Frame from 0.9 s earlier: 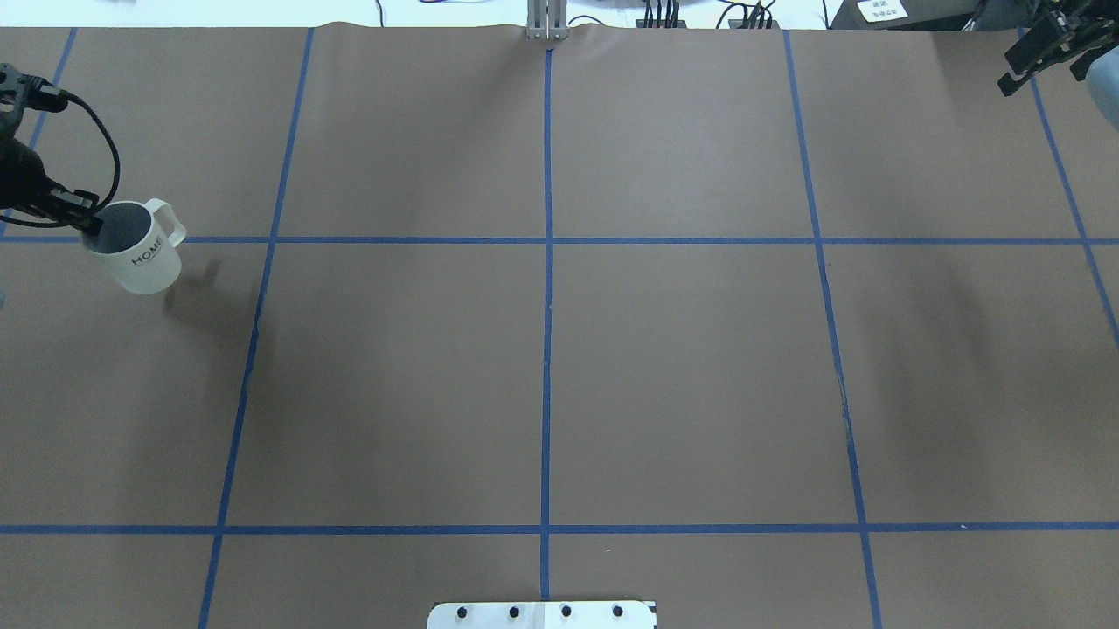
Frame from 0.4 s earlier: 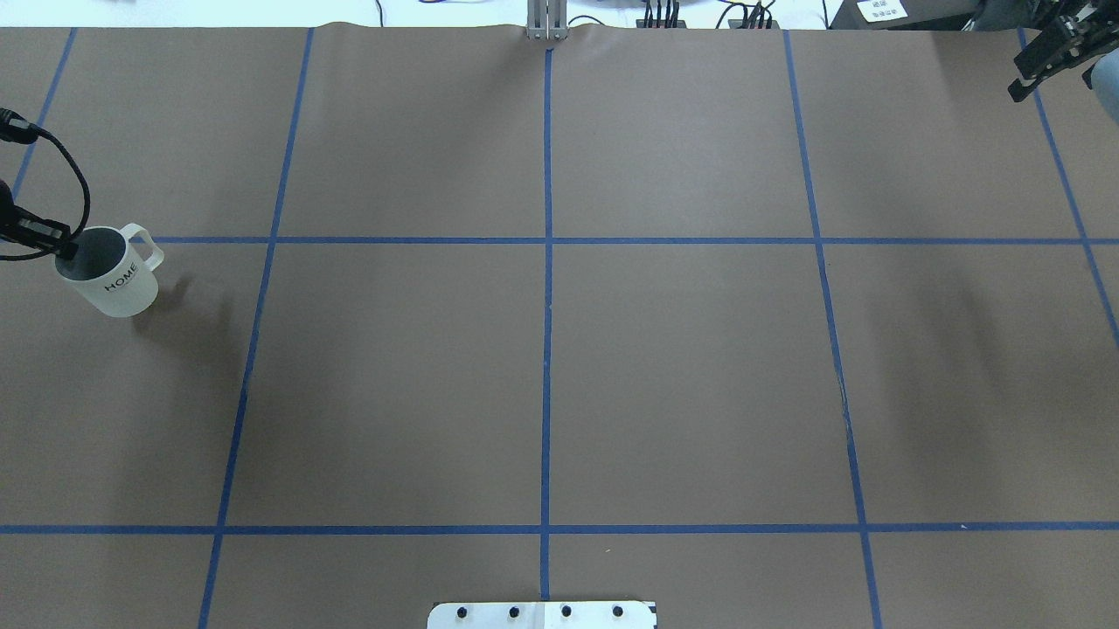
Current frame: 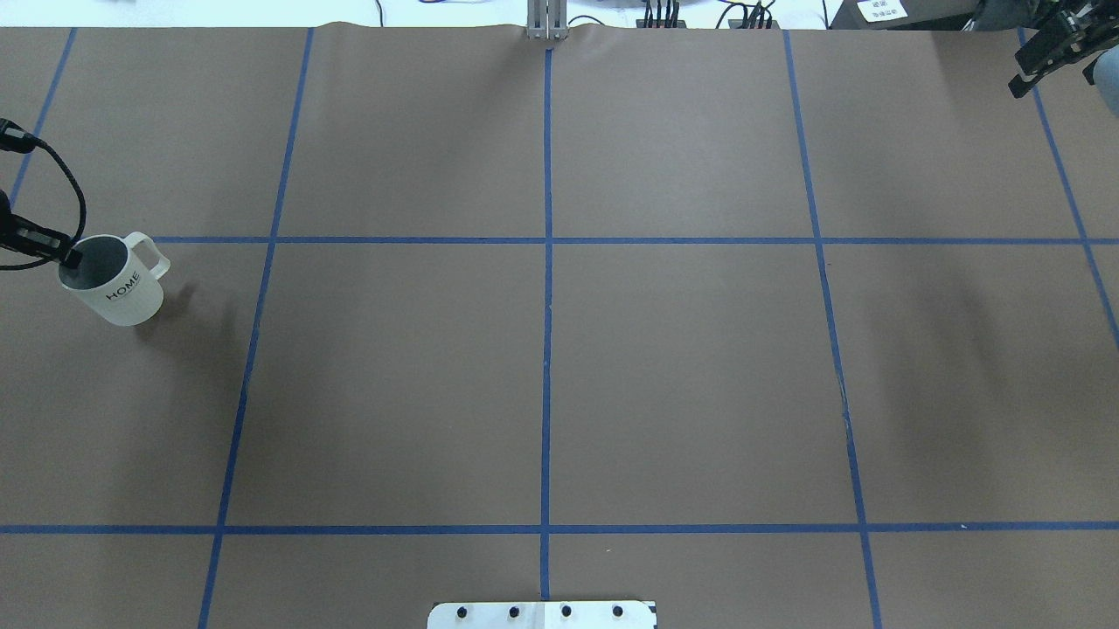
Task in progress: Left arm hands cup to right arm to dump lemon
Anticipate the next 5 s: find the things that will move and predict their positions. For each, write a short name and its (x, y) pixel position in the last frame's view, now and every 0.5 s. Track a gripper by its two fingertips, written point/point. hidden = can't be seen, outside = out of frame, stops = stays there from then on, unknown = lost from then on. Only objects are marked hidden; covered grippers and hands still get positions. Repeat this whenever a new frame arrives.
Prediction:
robot's left gripper: (77, 263)/(79, 264) (75, 269)/(77, 270) (62, 263)/(87, 271) outside/(34, 246) outside outside outside outside stops
robot's right gripper: (1016, 90)/(1085, 78) (1016, 89)/(1085, 77) (1017, 90)/(1087, 78) (1026, 97)/(1096, 85) (1047, 117)/(1117, 105) outside outside outside stops

